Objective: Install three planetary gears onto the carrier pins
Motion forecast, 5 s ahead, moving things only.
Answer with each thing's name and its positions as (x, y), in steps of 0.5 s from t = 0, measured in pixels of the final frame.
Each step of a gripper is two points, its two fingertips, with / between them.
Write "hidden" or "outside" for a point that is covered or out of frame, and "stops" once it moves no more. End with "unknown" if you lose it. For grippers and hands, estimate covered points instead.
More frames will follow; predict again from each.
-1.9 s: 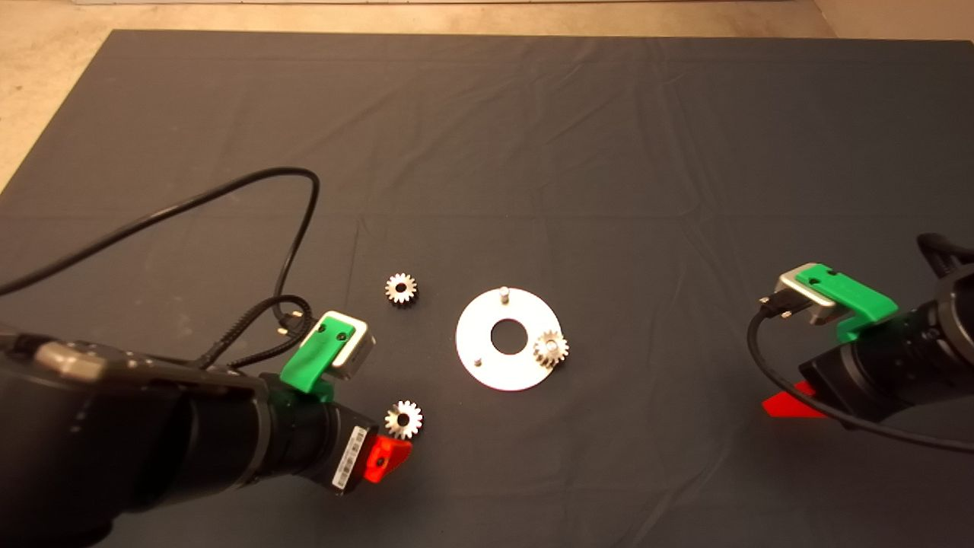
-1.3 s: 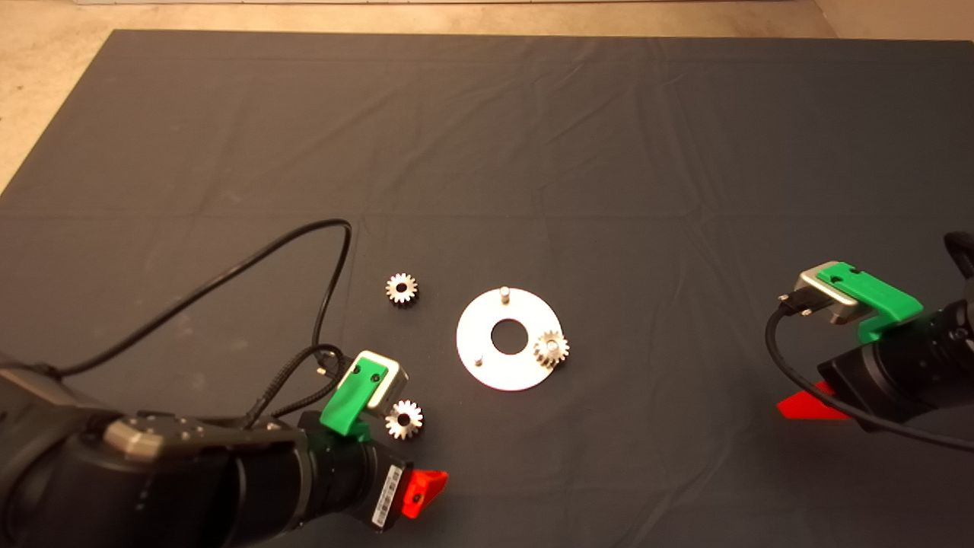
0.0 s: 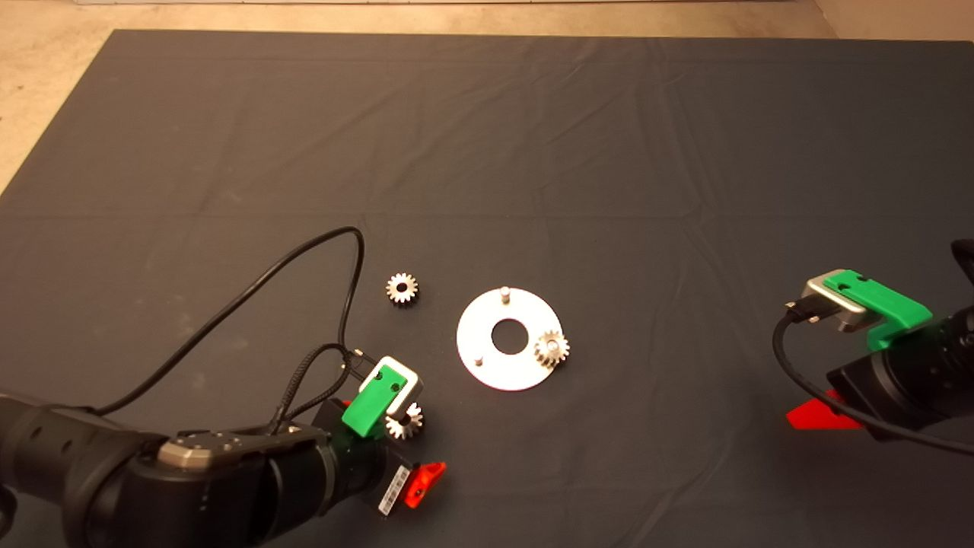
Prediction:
robot's left gripper: (372, 418)/(435, 463) (370, 406)/(432, 450) (370, 402)/(431, 443) (374, 411)/(429, 450) (379, 411)/(425, 444) (382, 407)/(422, 435) (385, 416)/(418, 439) (385, 413)/(416, 433) stops

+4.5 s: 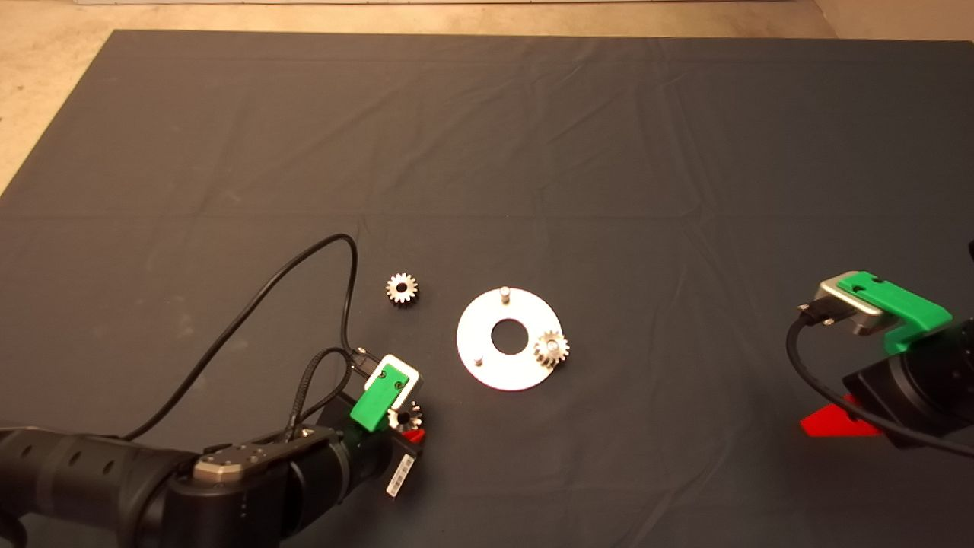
small silver gear: (405, 417) (403, 420) (429, 402) (457, 383) (478, 366) (479, 358) (480, 349) (479, 343) (476, 338) stops
robot's left gripper: (393, 415)/(414, 430) (392, 419)/(411, 431) (404, 414)/(422, 428) (447, 390)/(464, 406) (471, 371)/(487, 386) (471, 354)/(486, 368) (472, 349)/(488, 365) (468, 348)/(484, 363) (464, 342)/(479, 357) stops

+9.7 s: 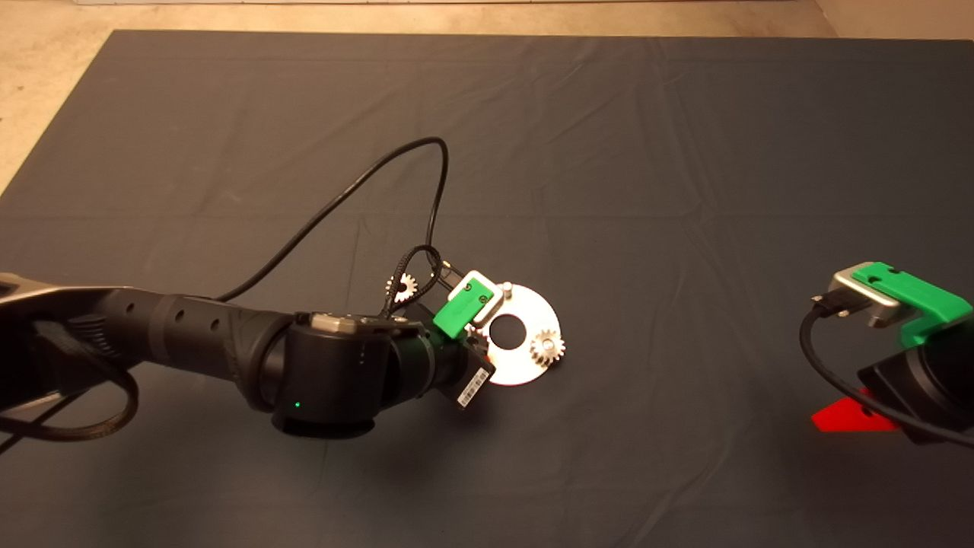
robot's left gripper: (462, 342)/(478, 355) (462, 339)/(478, 351) (462, 338)/(478, 350) (463, 342)/(479, 354) (462, 343)/(478, 355) (461, 342)/(480, 356) (458, 338)/(485, 359) (448, 307)/(484, 337) (400, 269)/(435, 293) (388, 261)/(420, 280) (385, 269)/(417, 288)

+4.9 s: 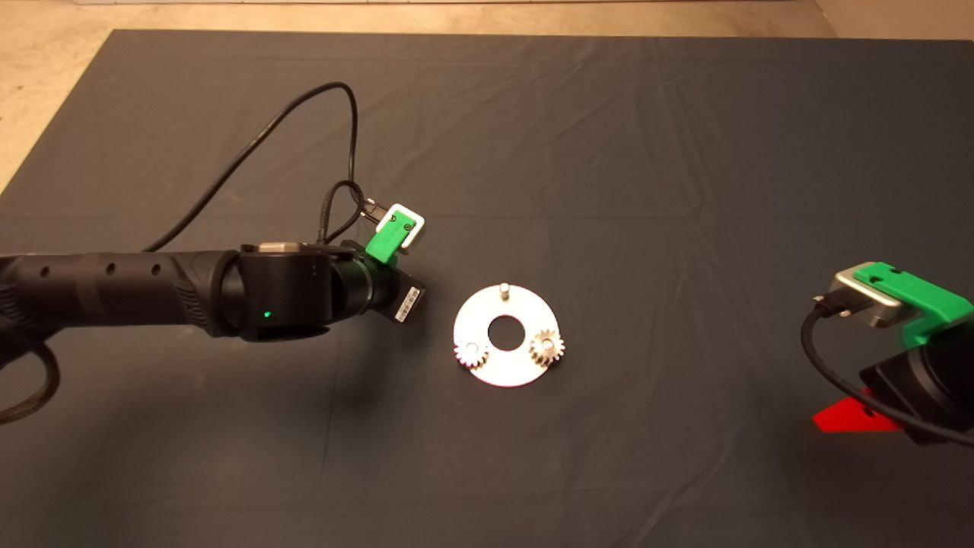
small silver gear: hidden (402, 288) (402, 288) (402, 288) (400, 288) (396, 288) (403, 295) (435, 294) (489, 293) (489, 285) hidden
robot's left gripper: (386, 269)/(419, 288) (383, 284)/(415, 302) (390, 280)/(421, 297) (393, 285)/(421, 300) (393, 286)/(414, 298) (390, 288)/(410, 298) (398, 297)/(416, 307) (425, 293)/(441, 303) (489, 302)/(505, 314) (475, 284)/(490, 296) (478, 280)/(493, 291)

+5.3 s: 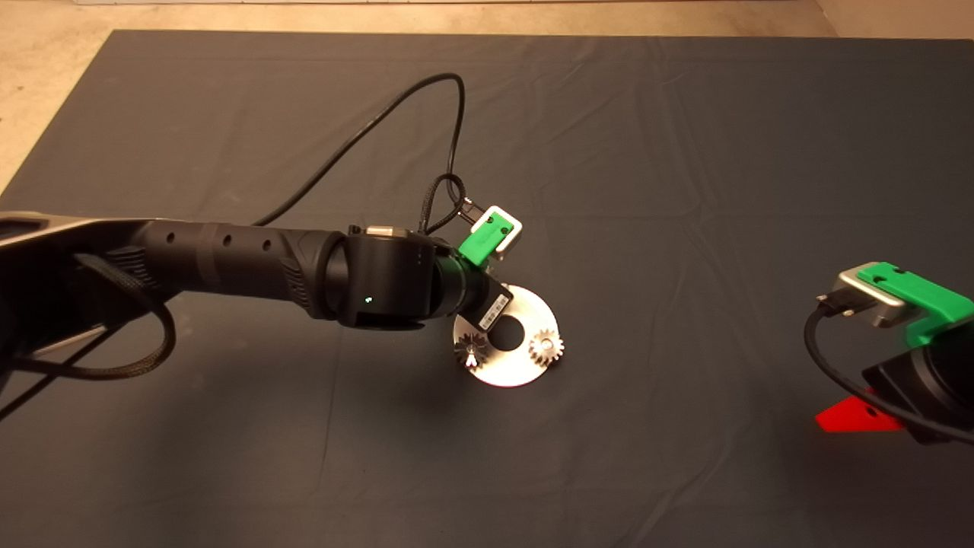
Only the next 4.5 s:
robot's left gripper: (477, 280)/(492, 291) (488, 285)/(503, 296) (495, 283)/(509, 294) (499, 282)/(513, 293) stops

